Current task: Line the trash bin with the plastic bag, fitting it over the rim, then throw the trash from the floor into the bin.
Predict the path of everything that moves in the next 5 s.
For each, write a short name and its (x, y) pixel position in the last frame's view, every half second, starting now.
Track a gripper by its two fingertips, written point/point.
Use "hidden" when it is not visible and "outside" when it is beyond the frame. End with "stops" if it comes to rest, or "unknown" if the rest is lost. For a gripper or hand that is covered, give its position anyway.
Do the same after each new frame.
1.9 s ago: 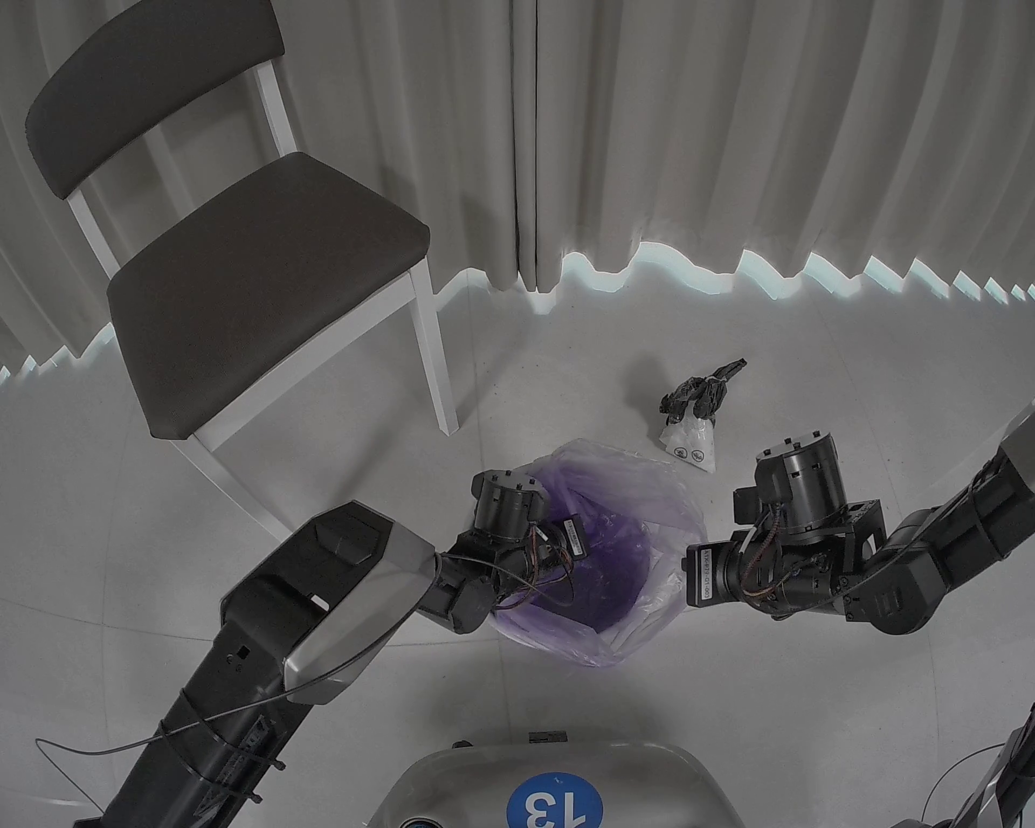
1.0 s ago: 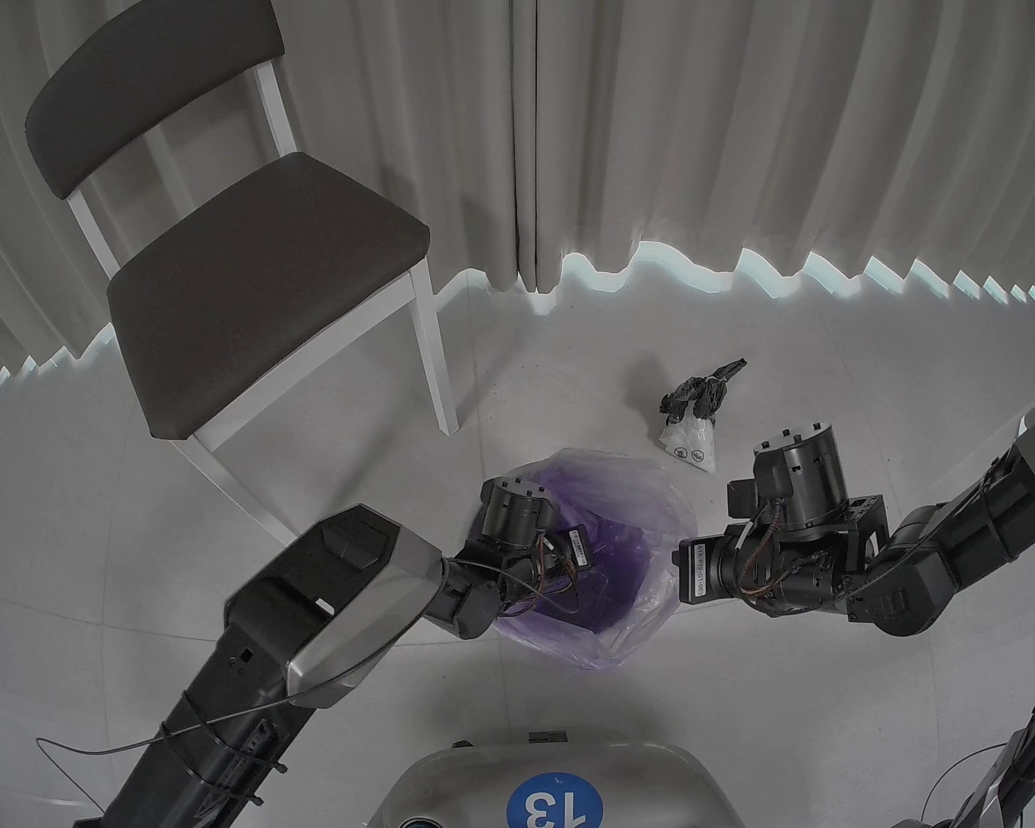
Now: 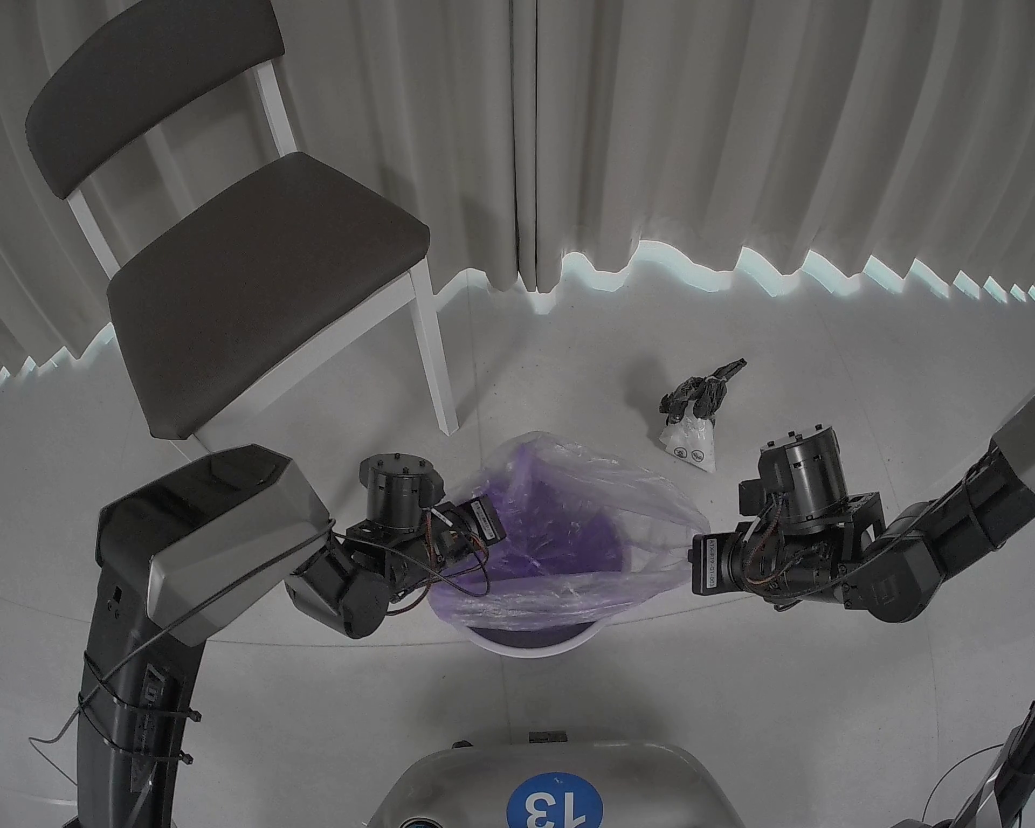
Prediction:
purple plastic bag: (555, 539) (555, 535) (555, 533) (549, 525) (549, 530) (550, 541) (560, 542) (584, 554) (583, 565) (578, 566) (570, 560)
robot's left gripper: (496, 513)/(499, 512) (497, 484)/(499, 482) (500, 462)/(502, 460) (439, 451)/(441, 449) (424, 464)/(427, 462) (389, 489)/(392, 488) (412, 477)/(414, 476) (472, 491)/(475, 490) (480, 514)/(483, 513) (463, 496)/(466, 495) (454, 499)/(456, 498)
robot's right gripper: (693, 560)/(696, 559) (703, 571)/(707, 571) (701, 576)/(704, 576) (709, 576)/(712, 576) (722, 574)/(725, 574) (732, 573)/(735, 573) (747, 576)/(750, 576) (735, 604)/(739, 603) (717, 612)/(721, 611) (691, 649)/(695, 648) (686, 653)/(690, 652)

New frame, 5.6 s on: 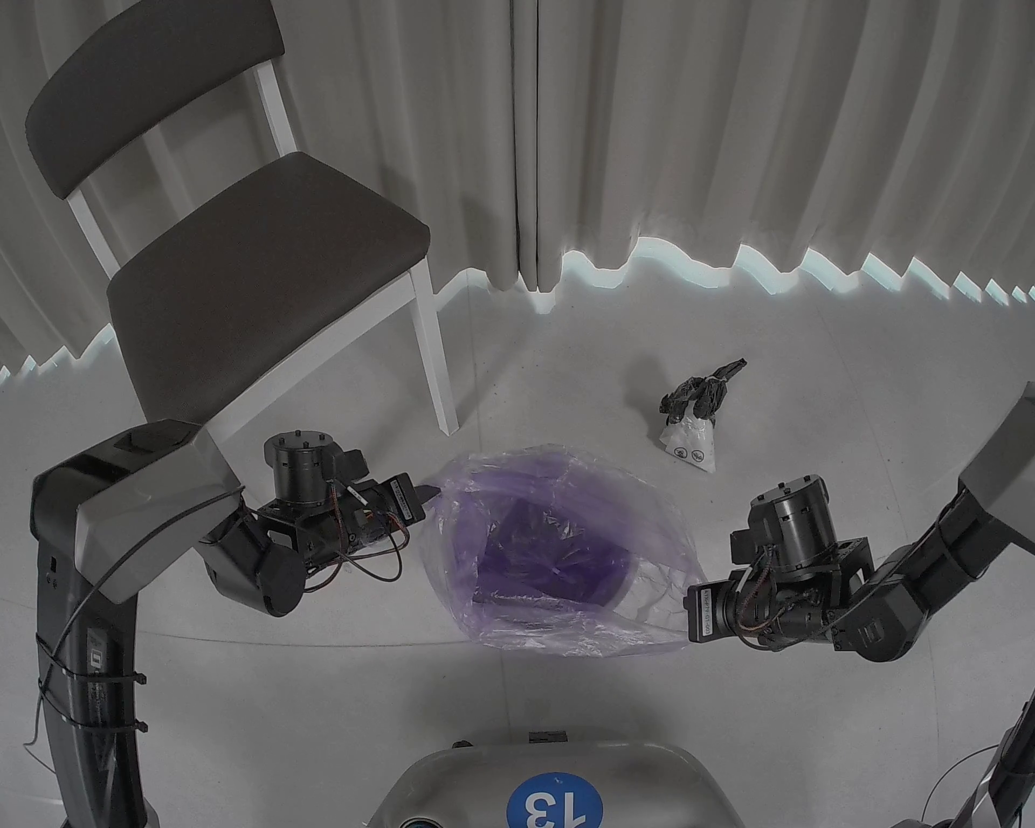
purple plastic bag: (561, 553) (545, 554) (532, 555) (532, 557) (532, 558) (529, 560) (533, 559) (538, 558) stops
robot's left gripper: (438, 493)/(440, 492) (426, 508)/(429, 507) (391, 542)/(394, 541) (403, 538)/(405, 537) (406, 526)/(409, 526) (396, 530)/(419, 527) (379, 530)/(432, 523) (371, 520)/(424, 512) stops
robot's right gripper: (687, 606)/(690, 605) (668, 588)/(672, 588) (659, 583)/(662, 583) (661, 589)/(664, 589) (653, 579)/(656, 579) (632, 591)/(700, 584) (657, 593)/(728, 578) (627, 550)/(703, 532) (579, 485)/(650, 432) (582, 547)/(632, 479) (592, 555)/(639, 489)

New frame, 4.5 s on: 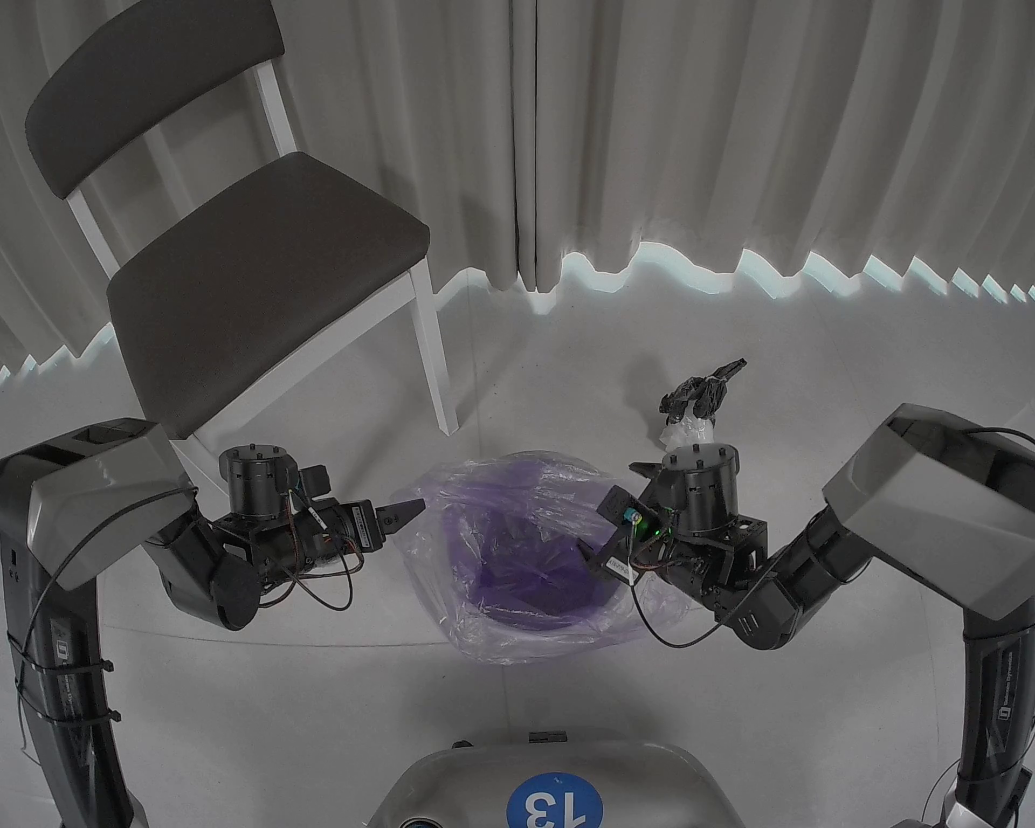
robot's left gripper: (368, 513)/(424, 509) (368, 514)/(423, 509) (369, 513)/(424, 509) (370, 515)/(425, 511) (371, 517)/(425, 514) (372, 516)/(427, 514) (375, 509)/(433, 518) (392, 484)/(453, 512) (421, 453)/(475, 515) (456, 452)/(506, 521) (486, 467)/(530, 540)
robot's right gripper: (582, 547)/(632, 479) (592, 555)/(639, 489) (610, 537)/(640, 496) (622, 495)/(625, 492) (618, 449)/(621, 446) (616, 455)/(627, 444) (593, 504)/(656, 457) (606, 513)/(677, 473) (668, 512)/(746, 471) (715, 517)/(797, 474) (723, 535)/(805, 492)

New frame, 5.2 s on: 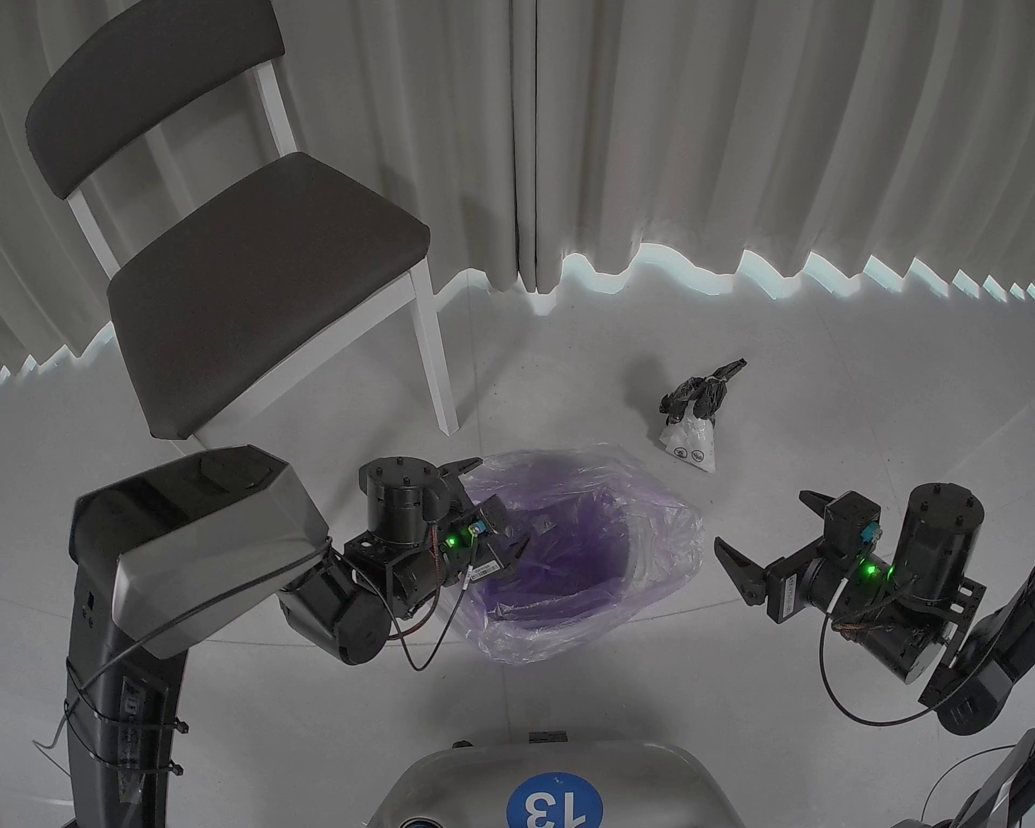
purple plastic bag: (545, 550) (545, 550) (549, 545) (543, 530) (539, 523) (538, 521) (539, 520) (538, 521) (536, 524) (535, 527) (534, 534)
robot's left gripper: (483, 467)/(525, 537) (498, 465)/(534, 523) (511, 459)/(514, 462) (482, 416)/(485, 419) (492, 400)/(496, 402) (496, 393)/(499, 395) (490, 395)/(504, 403) (447, 404)/(515, 452) (394, 400)/(460, 451) (383, 390)/(446, 435) (376, 407)/(436, 446)
robot's right gripper: (718, 547)/(799, 504) (711, 553)/(790, 510) (708, 557)/(788, 514) (680, 539)/(759, 501) (608, 493)/(686, 456) (582, 488)/(652, 447) (584, 472)/(653, 435) (597, 461)/(665, 426) (608, 458)/(675, 423) (612, 450)/(679, 419) (611, 461)/(675, 434)

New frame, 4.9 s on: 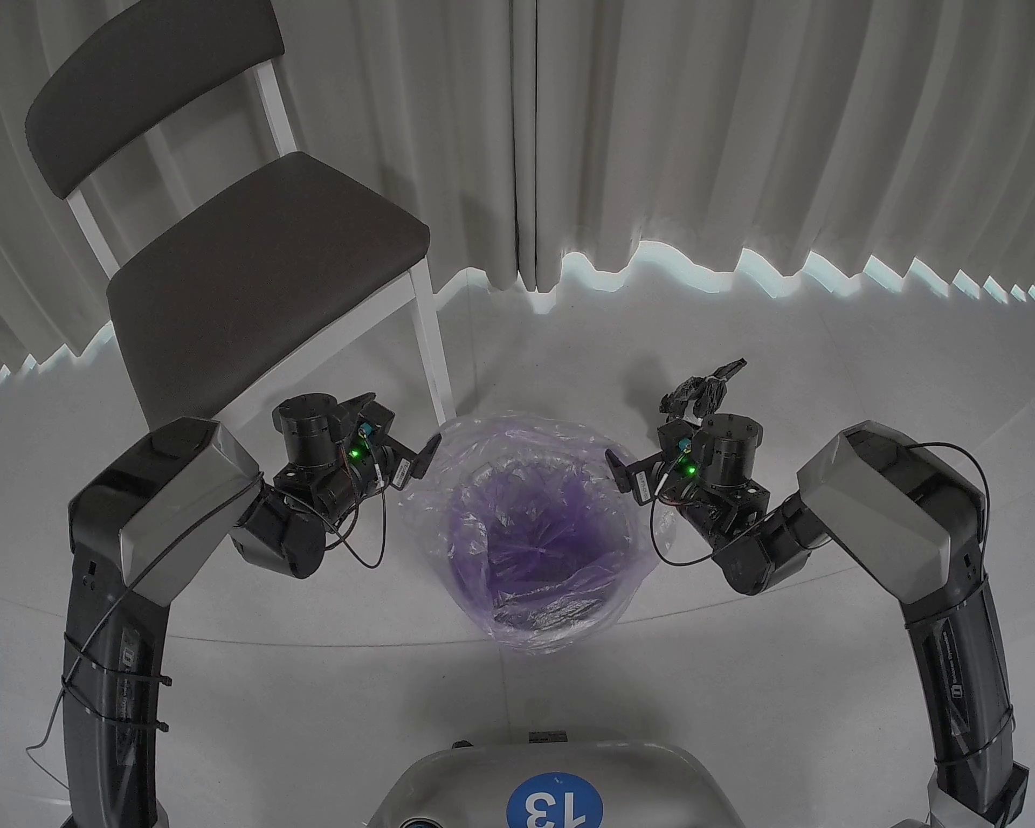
purple plastic bag: (534, 530) (533, 549) (532, 560) (534, 560) (535, 553) stops
robot's left gripper: (376, 401)/(436, 441) (380, 445)/(437, 483) (383, 479)/(441, 511) (368, 470)/(430, 498) (347, 469)/(414, 497) (335, 479)/(406, 509) (317, 476)/(394, 504) (315, 454)/(394, 481) (306, 435)/(387, 463) stops
robot's right gripper: (610, 458)/(674, 430) (618, 486)/(679, 461) (621, 516)/(681, 493) (648, 511)/(710, 489) (661, 479)/(731, 456) (563, 528)/(641, 490) (459, 585)/(542, 545) (442, 622)/(520, 581) (421, 619)/(499, 587) (466, 601)/(470, 600) (456, 620)/(460, 619)

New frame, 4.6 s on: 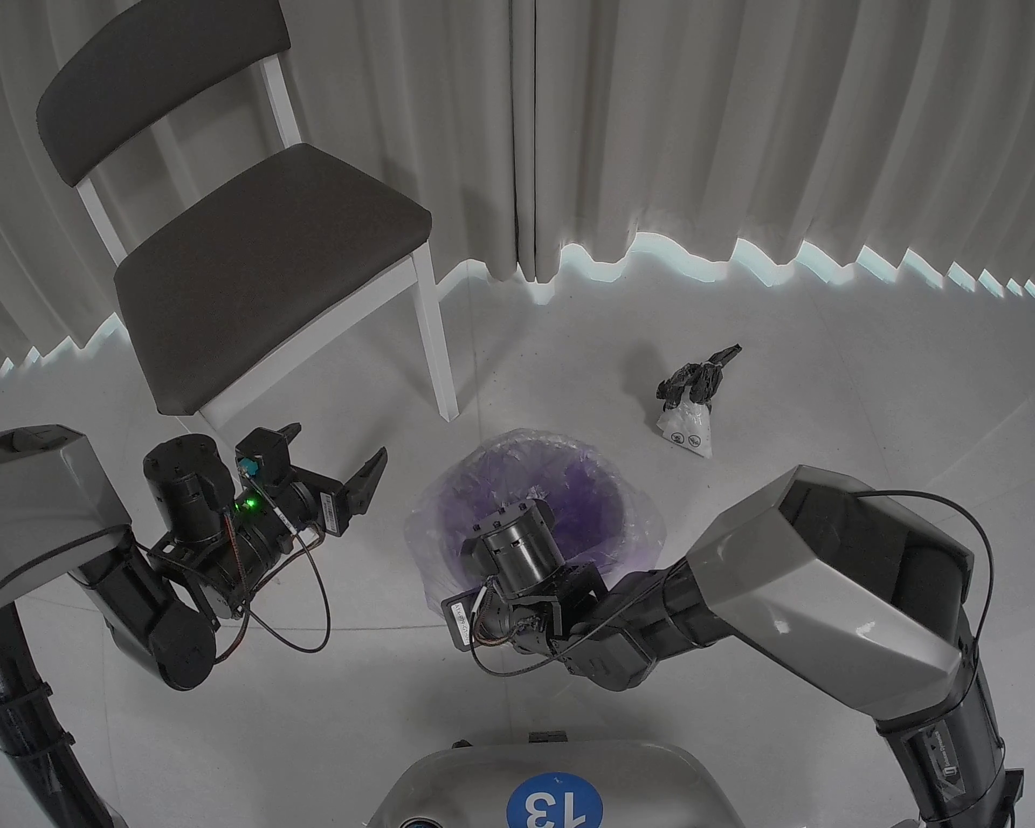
robot's left gripper: (303, 432)/(384, 459) (299, 430)/(380, 457) (306, 419)/(387, 446) (306, 419)/(386, 446) (312, 422)/(392, 449) (341, 452)/(416, 481) (380, 530)/(449, 571) (399, 562)/(467, 610) (386, 567)/(453, 614) (414, 580)/(475, 628) (429, 576)/(487, 618)
robot's right gripper: (467, 600)/(470, 599) (456, 625)/(460, 623) (455, 667)/(459, 665) (491, 647)/(495, 645) (479, 652)/(506, 640) (462, 679)/(536, 640) (585, 590)/(659, 543) (671, 538)/(738, 503) (643, 539)/(704, 511) (614, 557)/(670, 532) (611, 563)/(668, 536)

